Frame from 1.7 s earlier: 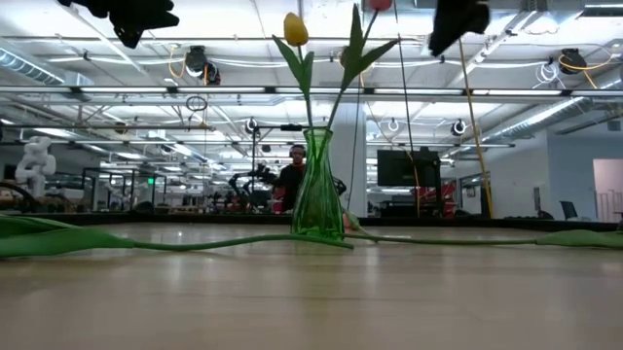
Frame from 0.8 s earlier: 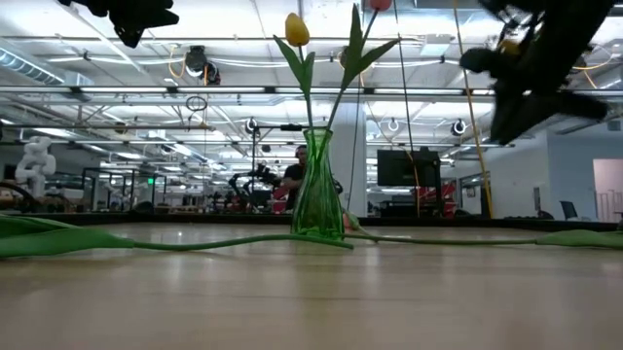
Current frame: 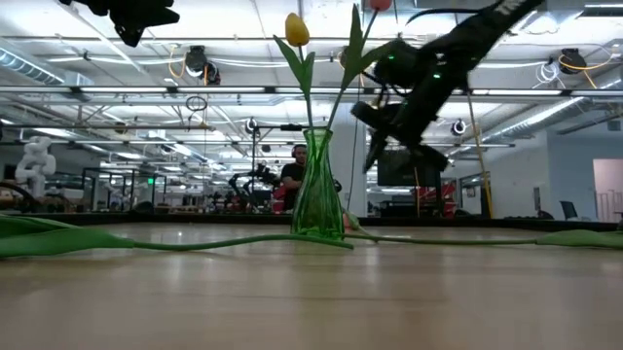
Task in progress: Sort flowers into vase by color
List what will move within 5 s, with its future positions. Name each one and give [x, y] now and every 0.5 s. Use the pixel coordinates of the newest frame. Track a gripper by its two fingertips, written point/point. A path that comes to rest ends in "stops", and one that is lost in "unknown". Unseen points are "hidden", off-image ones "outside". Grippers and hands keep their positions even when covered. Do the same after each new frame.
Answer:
pink tulip: [354, 226] [354, 226] [373, 219] [403, 181] [428, 62] hidden hidden [306, 19] [299, 41] [301, 53] [306, 64]
robot's left gripper: [178, 20]/[172, 6] [178, 22]/[172, 8] [178, 23]/[171, 9] [178, 23]/[171, 9] [178, 23]/[171, 9] [176, 19]/[168, 4] [175, 17]/[166, 2] [175, 17]/[166, 2] [172, 24]/[163, 9] [168, 27]/[158, 11] [167, 26]/[157, 10]
robot's right gripper: [363, 173]/[378, 182] [344, 198]/[358, 201] [356, 244]/[366, 244] [370, 180]/[370, 180] [433, 48]/[433, 49] outside outside outside outside [290, 6]/[290, 6] [295, 10]/[296, 10]

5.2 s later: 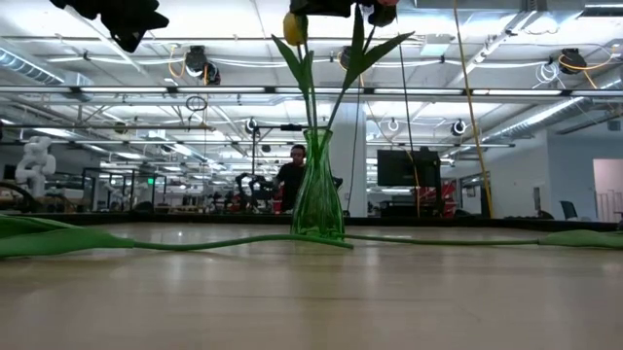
pink tulip: [308, 68] [307, 62] [304, 72] [303, 80] stops
robot's left gripper: [167, 26]/[157, 10] [167, 26]/[157, 10] [167, 25]/[156, 10] [167, 25]/[156, 10] [154, 45]/[142, 30] [132, 79]/[121, 66] [56, 144]/[40, 132] [40, 162]/[23, 150] [96, 188]/[90, 177] [146, 196]/[140, 185] [153, 219]/[140, 211]
robot's right gripper: [295, 10]/[296, 10] outside outside outside outside outside [494, 25]/[494, 25] [497, 36]/[497, 36] stops

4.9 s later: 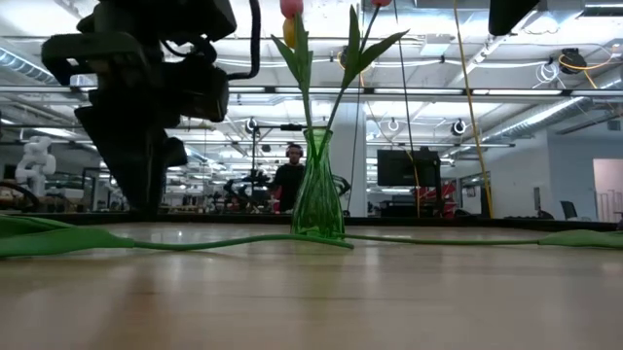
yellow tulip: [102, 239] [102, 239] [112, 238] [126, 231] [151, 212] [177, 217] [202, 222] [212, 224] stops
robot's left gripper: [153, 214]/[142, 206] [147, 232]/[129, 225] [150, 260]/[135, 261] [144, 244]/[143, 244] [159, 215]/[159, 215] [194, 204]/[194, 204] [217, 202]/[212, 203] [228, 193]/[210, 198] [196, 169]/[183, 171] [165, 167]/[161, 169] [184, 167]/[195, 166]
robot's right gripper: [496, 37]/[496, 37] [489, 37]/[489, 37] [466, 28]/[466, 28] [463, 28]/[463, 28] [450, 27]/[450, 27] [440, 25]/[440, 25] [435, 26]/[435, 26] [435, 26]/[435, 26] [436, 30]/[436, 30] [474, 37]/[474, 37] [480, 39]/[480, 39]

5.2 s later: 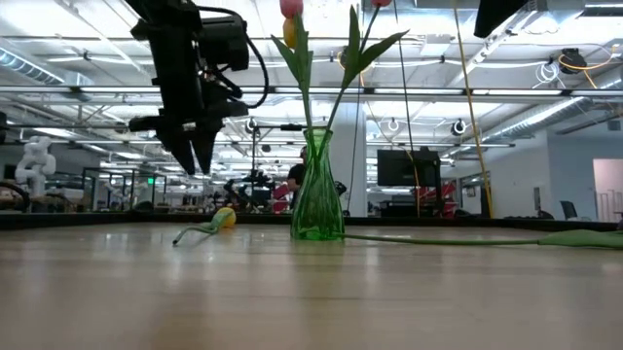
yellow tulip: [211, 225] [211, 225] [210, 225] [204, 223] [194, 199] [193, 100] [218, 20] [272, 8] [317, 19] [326, 38] [332, 56]
robot's left gripper: [191, 170]/[204, 169] [191, 206]/[215, 205] [196, 236]/[221, 236] [198, 236]/[202, 236] [189, 209]/[190, 209] [198, 109]/[199, 108] outside outside outside outside [346, 26]/[349, 24]
robot's right gripper: [480, 39]/[480, 39] [481, 38]/[481, 38] [483, 37]/[483, 37] [483, 37]/[483, 37] [501, 39]/[501, 39] [578, 12]/[578, 12] outside outside stops

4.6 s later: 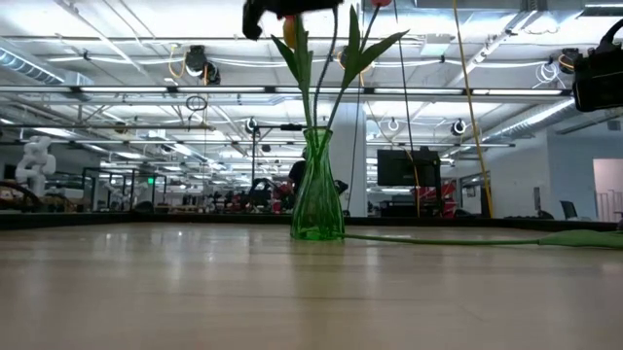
yellow tulip: [330, 49] [332, 58] [334, 68] [323, 68] [329, 70] stops
black tulip: [545, 240] [545, 240] [545, 240] [545, 240] [545, 240] [508, 234] [519, 230] [521, 229] [521, 229] [521, 229] [508, 186]
robot's left gripper: outside [345, 31]/[349, 26] [336, 38]/[353, 22] [315, 17]/outside [264, 11]/outside [215, 83]/[216, 75] [220, 83]/[222, 75] [221, 82]/[224, 73] stops
robot's right gripper: outside outside outside outside outside [590, 245]/[590, 245] [534, 197]/[534, 197] [529, 181]/[535, 180] [513, 212]/[526, 211] [519, 246]/[527, 244] [494, 201]/[494, 201]

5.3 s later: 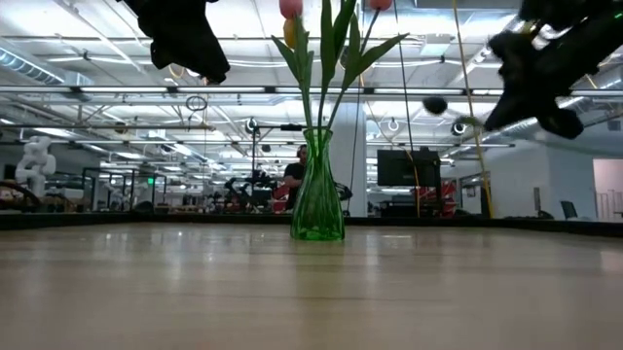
robot's left gripper: [223, 80]/[226, 71] [224, 80]/[227, 72] [225, 79]/[230, 69] [194, 55]/[188, 44] [145, 10]/outside [157, 48]/[156, 46] [154, 44]/[153, 43] [132, 63]/[132, 63] [134, 69]/[132, 67] stops
robot's right gripper: [484, 134]/[484, 134] outside outside outside outside outside outside outside outside outside outside

